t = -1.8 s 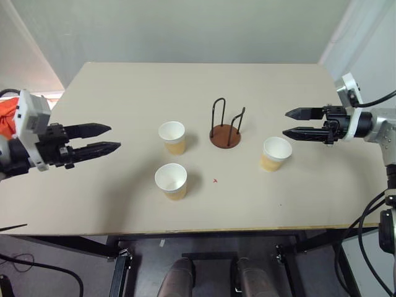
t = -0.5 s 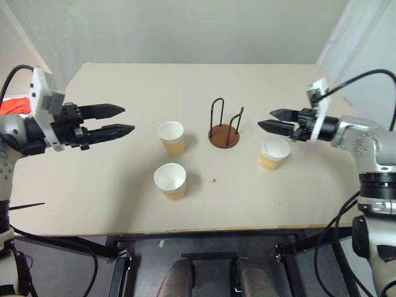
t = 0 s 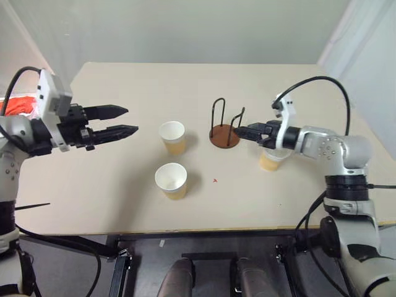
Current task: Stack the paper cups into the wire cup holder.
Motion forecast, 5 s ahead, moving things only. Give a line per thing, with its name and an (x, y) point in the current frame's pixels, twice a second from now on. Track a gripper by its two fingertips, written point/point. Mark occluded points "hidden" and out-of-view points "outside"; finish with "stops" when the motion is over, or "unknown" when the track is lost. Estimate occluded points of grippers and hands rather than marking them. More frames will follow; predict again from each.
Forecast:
wire cup holder with wooden base: (226, 126) (226, 126) (226, 127) (217, 148) (212, 168) (213, 174) (213, 174) (213, 174) (212, 175) stops
white and tan paper cup: (275, 153) (275, 153) (275, 153) (275, 153) (275, 153) (275, 153) (275, 153) (275, 153) (251, 144) (219, 136) (216, 150)
left gripper: (129, 110)/(139, 128) (133, 112)/(144, 130) (133, 112)/(143, 131) (145, 125)/(151, 146) (156, 135)/(158, 158) (157, 131)/(159, 154) (154, 127)/(157, 151) (153, 129)/(156, 154) (149, 131)/(153, 155) (144, 134)/(150, 157) (145, 139)/(151, 163)
right gripper: (245, 127)/(233, 130) (234, 123)/(222, 125) (229, 120)/(224, 121) (222, 141)/(218, 144) (218, 161)/(216, 165) (240, 165)/(242, 184) (259, 159)/(262, 184) (267, 153)/(267, 169) (253, 143)/(251, 156) (229, 139)/(226, 150) (225, 148)/(228, 160)

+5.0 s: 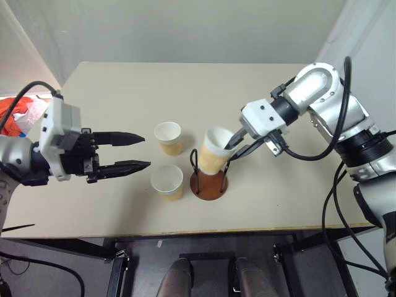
wire cup holder with wooden base: (210, 176) (210, 176) (210, 176) (212, 176) (214, 176) (219, 177) (222, 177) (222, 177) (225, 178) stops
white and tan paper cup: (216, 150) (210, 169) (210, 169) (212, 169) (215, 169) (220, 170) (223, 171) (224, 171) (227, 172) stops
white and tan paper cup: (168, 183) (168, 183) (168, 183) (166, 177) (193, 138) (215, 131) (222, 157) (225, 166) (228, 168) (230, 168) (231, 170)
white and tan paper cup: (170, 138) (170, 138) (170, 138) (171, 138) (175, 137) (179, 137) (183, 137) (184, 137) (186, 138) (186, 138) (212, 110)
left gripper: (145, 139)/(151, 163) (165, 165)/(160, 191) (169, 180)/(161, 202) (166, 183)/(163, 193) (186, 144)/(190, 154) (207, 136)/(210, 147) (217, 151)/(208, 162) (199, 137)/(187, 153) (187, 134)/(178, 150) (186, 141)/(183, 150) (205, 117)/(208, 125)
right gripper: (225, 148)/(228, 160) (206, 114)/(219, 150) (222, 124)/(227, 157) (245, 132)/(246, 163) (278, 136)/(275, 168) (301, 142)/(291, 173) (307, 145)/(294, 174) (300, 143)/(288, 172) (293, 142)/(283, 171) (294, 143)/(283, 172) (302, 143)/(290, 171)

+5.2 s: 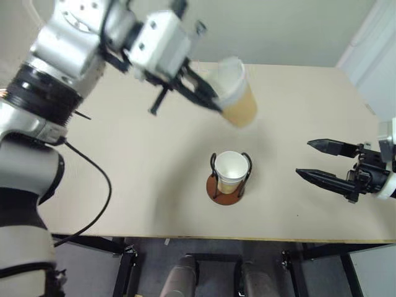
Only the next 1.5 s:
wire cup holder with wooden base: (228, 181) (227, 179) (227, 179) (219, 180)
white and tan paper cup: (230, 174) (229, 173) (229, 173) (220, 174)
white and tan paper cup: (231, 171) (230, 169) (230, 169) (221, 170)
white and tan paper cup: (231, 92) (229, 148) (229, 155) (222, 166)
left gripper: (219, 101)/(223, 111) (222, 151)/(220, 160) (225, 155)/(216, 161) (191, 140)/(179, 167)
right gripper: (307, 143)/(295, 170) (309, 148)/(296, 176) (309, 147)/(295, 176) (286, 133)/(281, 161)

